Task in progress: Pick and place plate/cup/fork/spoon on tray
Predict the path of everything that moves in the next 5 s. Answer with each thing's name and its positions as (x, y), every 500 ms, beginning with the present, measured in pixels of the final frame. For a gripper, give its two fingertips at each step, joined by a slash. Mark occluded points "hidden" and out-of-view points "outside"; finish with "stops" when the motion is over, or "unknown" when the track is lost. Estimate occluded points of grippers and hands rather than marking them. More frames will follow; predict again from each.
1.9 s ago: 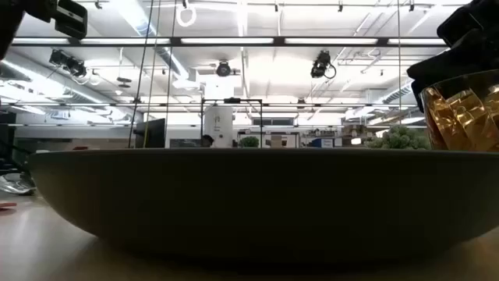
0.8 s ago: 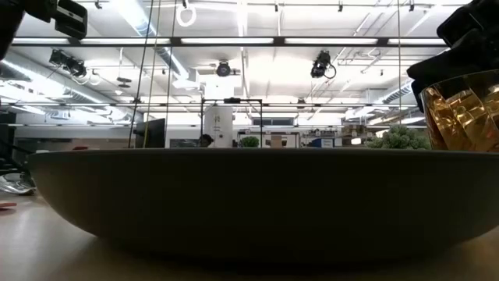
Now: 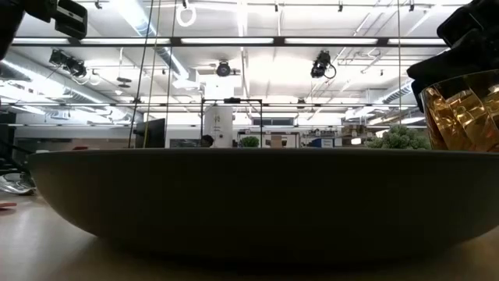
gold textured cup: (477, 139) (477, 139) (477, 139) (477, 139) (477, 139) (477, 139) (477, 139) (477, 139) (449, 126) (420, 113) (391, 100)
robot's right gripper: (408, 73)/(406, 74) (408, 73)/(406, 74) (408, 73)/(406, 74) (406, 73)/(404, 74) (413, 5)/(411, 8) outside (460, 52)/(460, 53) (470, 85)/(449, 92) (464, 111)/(441, 117) (452, 118)/(447, 120) (376, 90)/(375, 90)

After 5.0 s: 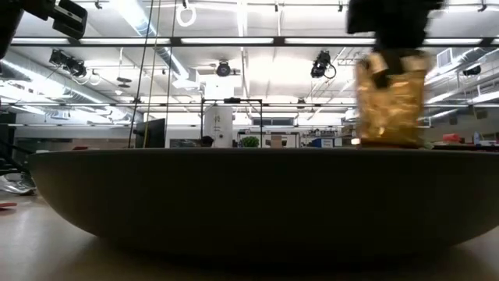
gold textured cup: (391, 100) (342, 138) (342, 153) stops
dark round plate: (278, 203) (278, 203) (278, 203) (278, 203) (278, 203) (278, 203) (278, 203) (278, 203) (278, 203) (290, 199) (296, 118)
robot's right gripper: (376, 90)/(375, 90) (344, 126)/(344, 126) (346, 144)/(346, 144) (349, 146)/(351, 147) (345, 137)/(352, 138) (335, 85)/(343, 91) (323, 67)/(332, 81) (334, 115)/(352, 135) (356, 164)/(381, 179) (378, 183)/(389, 189) (357, 130)/(357, 130)

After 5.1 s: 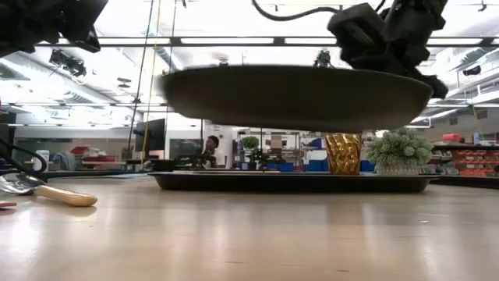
dark round plate: (296, 98) (333, 147) (332, 167) (332, 171) stops
spoon with wooden handle: (47, 191) (47, 191) (47, 191) (47, 191) (47, 191) (47, 191) (47, 191) (47, 191) (47, 191) (15, 187) (8, 188)
robot's left gripper: outside (106, 1)/outside (106, 1)/outside (121, 41)/(110, 30) (120, 111)/(119, 97) (92, 138)/(104, 129) (67, 157)/(90, 154) (35, 167)/(64, 172) (74, 186)/(98, 190) (28, 172)/(46, 179) outside
robot's right gripper: (361, 120)/(362, 120) (395, 137)/(395, 137) (391, 160)/(396, 162) (385, 141)/(395, 145) (344, 102)/(352, 102) (321, 93)/(324, 96) (331, 84)/(330, 89) (348, 66)/(342, 74) (356, 51)/(349, 60) (355, 46)/(348, 56) (356, 45)/(348, 55)

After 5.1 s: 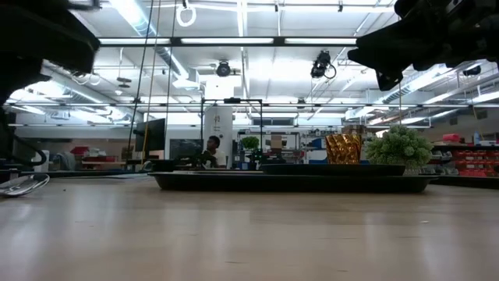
spoon with wooden handle: (8, 189) (8, 189) (8, 189) (8, 189) (8, 189) (11, 190) (17, 192) (19, 192) (19, 192) (19, 192) (34, 169)
robot's left gripper: outside outside outside outside outside outside outside outside outside/(14, 183) outside outside/(2, 178)
robot's right gripper: (356, 44)/(349, 55) (357, 39)/(349, 50) (359, 36)/(351, 48) (359, 37)/(351, 48) (359, 36)/(351, 47) (366, 30)/(356, 42) (367, 26)/(357, 38) (367, 22)/(357, 34) (367, 21)/(357, 34) (370, 16)/(359, 29) (369, 16)/(359, 28)

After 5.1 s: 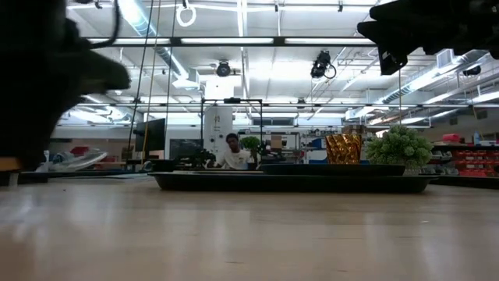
spoon with wooden handle: (37, 163) (162, 133) (236, 140) (231, 170) (232, 176) (232, 176) (232, 176) (236, 176) stops
robot's left gripper: (19, 167)/(26, 167) (171, 135)/(177, 134) (237, 139)/(241, 137) (228, 173)/(235, 171) (212, 165)/(226, 161) (210, 181)/(222, 179) (214, 183)/(227, 180) (219, 182)/(232, 179) (214, 163)/(228, 157) (108, 134)/(130, 124) outside

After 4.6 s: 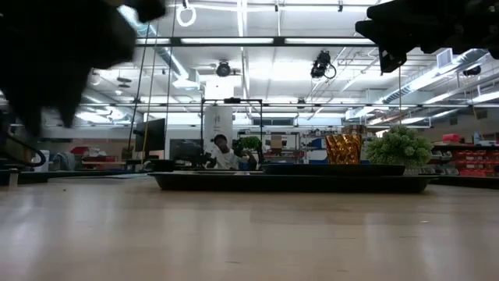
fork with red handle: hidden hidden hidden (2, 187) (3, 182) (31, 176) (129, 154) (189, 163) hidden hidden hidden
robot's left gripper: (46, 132)/(73, 122) outside outside outside outside outside (134, 150)/(135, 150) (215, 147)/(217, 147) (207, 177)/(211, 176) (210, 152)/(219, 149) (217, 104)/(224, 97)
robot's right gripper: (367, 15)/(357, 27) (367, 14)/(357, 25) (369, 8)/(358, 20) (369, 5)/(358, 18) (369, 5)/(358, 18) (369, 2)/(358, 15) (369, 3)/(358, 15) (369, 3)/(358, 16) (369, 4)/(358, 17) (371, 6)/(360, 18) (364, 40)/(362, 41)

